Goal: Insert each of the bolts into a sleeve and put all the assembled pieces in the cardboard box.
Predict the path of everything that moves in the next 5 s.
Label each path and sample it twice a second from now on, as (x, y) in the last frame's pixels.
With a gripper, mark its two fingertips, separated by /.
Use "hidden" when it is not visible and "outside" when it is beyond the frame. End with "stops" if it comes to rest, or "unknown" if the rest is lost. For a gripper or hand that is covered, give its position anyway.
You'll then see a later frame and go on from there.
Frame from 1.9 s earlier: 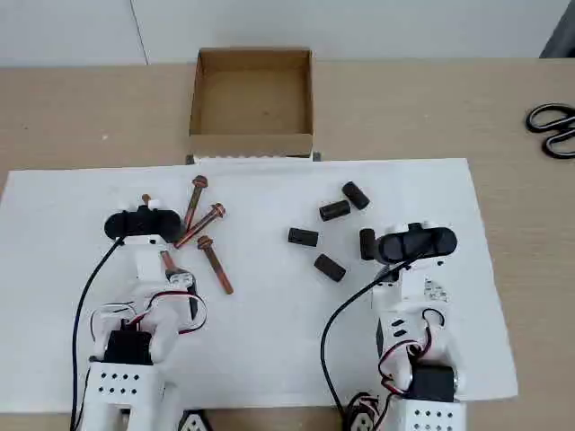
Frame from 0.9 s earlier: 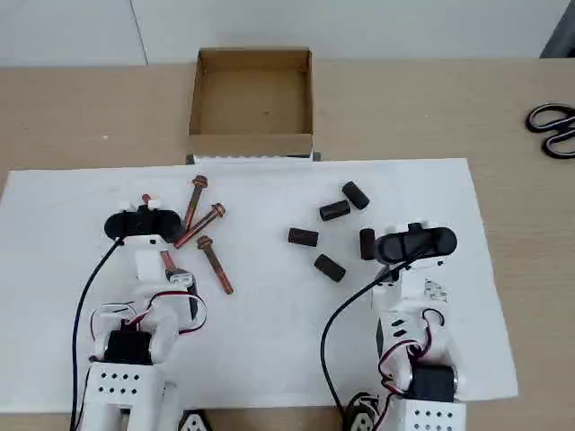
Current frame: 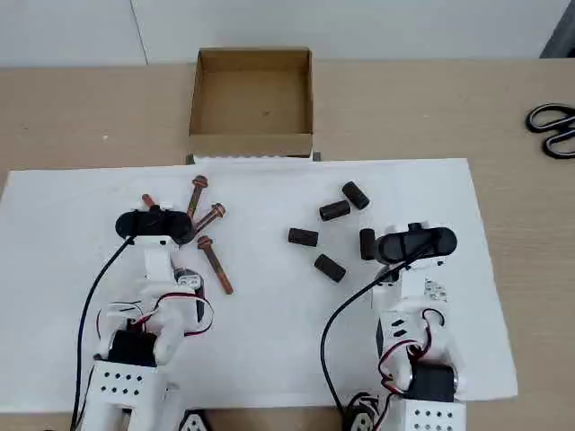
left gripper: (173, 270)/(181, 271) (173, 270)/(181, 271) (144, 224)/(154, 222) (137, 225)/(154, 227) (129, 227)/(154, 232) (134, 235)/(159, 238) (137, 240)/(162, 243) (138, 240)/(162, 243) (139, 241)/(163, 244) (140, 241)/(163, 244) (142, 244)/(160, 247)
right gripper: (382, 272)/(390, 271) (376, 272)/(385, 270) (402, 242)/(412, 240) (388, 230)/(404, 230) (375, 218)/(396, 220) (360, 229)/(385, 231) (352, 238)/(378, 238) (354, 241)/(377, 241) stops

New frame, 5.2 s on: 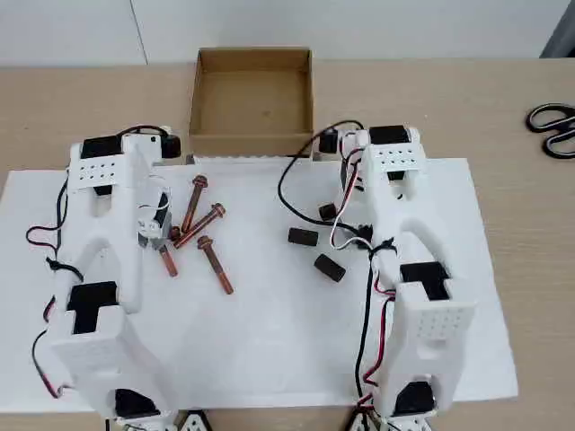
copper-colored bolt: (194, 204) (194, 204) (194, 204) (194, 204) (194, 204) (193, 204) (194, 203) (175, 189) (145, 175) (141, 193) (177, 219)
black cylindrical sleeve: (366, 237) (370, 199) (392, 202) (393, 202) (393, 202) (393, 202) (393, 202) (393, 207) (394, 213) hidden hidden
left gripper: (144, 247)/(157, 250) (139, 216)/(153, 218) (164, 194)/(177, 196) (174, 191)/(194, 193) (186, 196)/(206, 200) (188, 199)/(204, 202) (190, 198)/(203, 201) (170, 182)/(182, 184) (139, 166)/(152, 165) (134, 192)/(151, 185) (171, 219)/(188, 210)
right gripper: (357, 236)/(374, 235) (360, 201)/(379, 198) (382, 204)/(402, 201) (383, 204)/(402, 201) (383, 204)/(402, 201) (383, 204)/(402, 201) (383, 204)/(402, 201) (383, 210)/(403, 206) (378, 222)/(399, 216) (344, 248)/(362, 239) (287, 287)/(304, 275)

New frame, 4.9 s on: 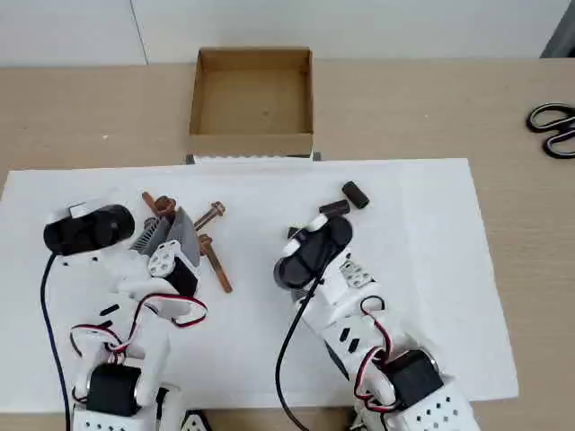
copper-colored bolt: (168, 217) (211, 223) (232, 232) (242, 237) (252, 241) (259, 251) (267, 261) (270, 266) hidden hidden (272, 284)
left gripper: (162, 217)/(179, 208) (207, 223)/(225, 216) (227, 232)/(246, 224) (237, 236)/(256, 229) (246, 239)/(265, 233) (254, 248)/(271, 244) (261, 258)/(277, 255) (262, 260)/(282, 269) (257, 254)/(290, 292) (250, 240)/(287, 286) (205, 218)/(220, 229)
right gripper: (291, 286)/(307, 274) (273, 295)/(289, 281) (268, 298)/(283, 284) (268, 298)/(283, 285) (268, 298)/(283, 285) (268, 297)/(283, 283) (268, 295)/(283, 282) (269, 295)/(285, 281) (273, 295)/(289, 281) (274, 291)/(289, 277) (271, 290)/(286, 277)

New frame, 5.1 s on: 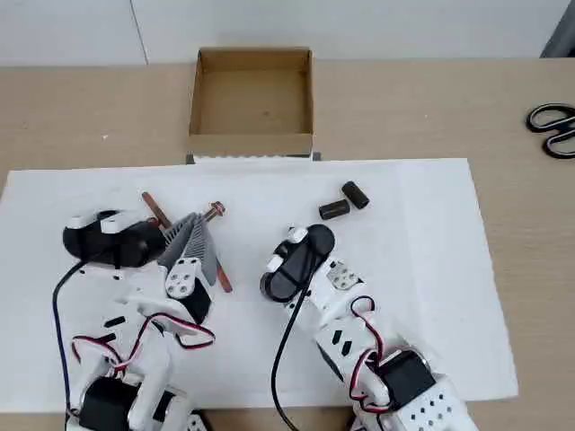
copper-colored bolt: (272, 284) hidden (295, 79) (275, 75) hidden hidden (298, 109) stops
black cylindrical sleeve: hidden hidden (296, 83) (276, 78) hidden hidden (299, 111) stops
left gripper: (194, 214)/(203, 215) (179, 244)/(187, 245) (189, 255)/(197, 257) stops
right gripper: (270, 290)/(286, 277) (310, 214)/(328, 204) (287, 87)/(305, 79) (269, 82)/(285, 75) (279, 93)/(302, 83) (291, 112)/(319, 100) (316, 158)/(341, 147) (337, 189)/(361, 178) (344, 203)/(367, 190) stops

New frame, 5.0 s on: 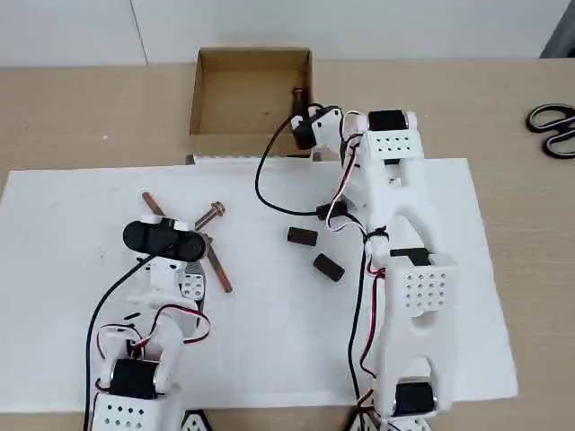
black cylindrical sleeve: hidden hidden (350, 200) (355, 192) (365, 185) (380, 230) (400, 260) (403, 277) stops
black cylindrical sleeve: (332, 210) (330, 210) (322, 213) stops
left gripper: (189, 255)/(197, 257) (189, 255)/(197, 257) (189, 255)/(197, 257) (187, 254)/(195, 256) (180, 244)/(189, 244) (172, 211)/(183, 212) (199, 236)/(214, 238) (191, 249)/(208, 243) (188, 252)/(211, 241) (192, 264)/(216, 251) (198, 262)/(216, 253)
right gripper: (348, 204)/(365, 194) (347, 204)/(363, 194) (342, 205)/(358, 195) (346, 196)/(362, 187) (357, 189)/(374, 180) (371, 233)/(389, 225) (391, 262)/(409, 255) (393, 280)/(412, 273) stops

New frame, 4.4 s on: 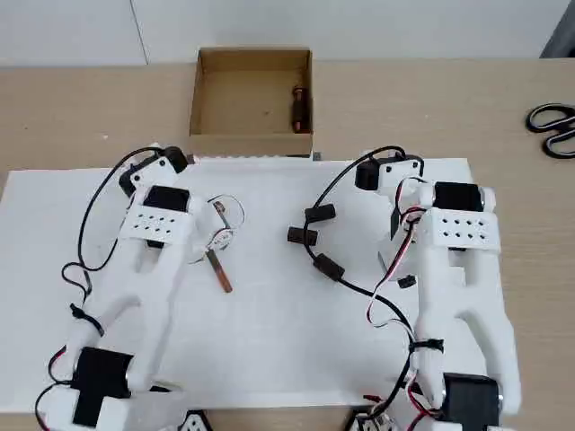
copper-colored bolt: (215, 262) (215, 263) (215, 263) (213, 248) (208, 241) (204, 227) (201, 220) (211, 225) (240, 234) (257, 244) (265, 263)
black cylindrical sleeve: (404, 276) (404, 276) (404, 276) hidden (393, 274) hidden hidden hidden hidden hidden hidden
left gripper: (190, 264)/(216, 251) (197, 263)/(216, 252) (203, 261)/(217, 254) (202, 243)/(216, 236) (199, 228)/(213, 226) (197, 220)/(213, 216) (195, 218)/(213, 211) (206, 224)/(225, 216) (235, 232)/(254, 224) (252, 241)/(271, 235) (259, 260)/(278, 254)
right gripper: (394, 278)/(413, 272) (394, 278)/(413, 272) (394, 278)/(413, 272) (396, 272)/(416, 265) (385, 279)/(406, 270) (357, 284)/(376, 274) (321, 289)/(338, 278) (290, 295)/(305, 284) (277, 300)/(292, 287) stops

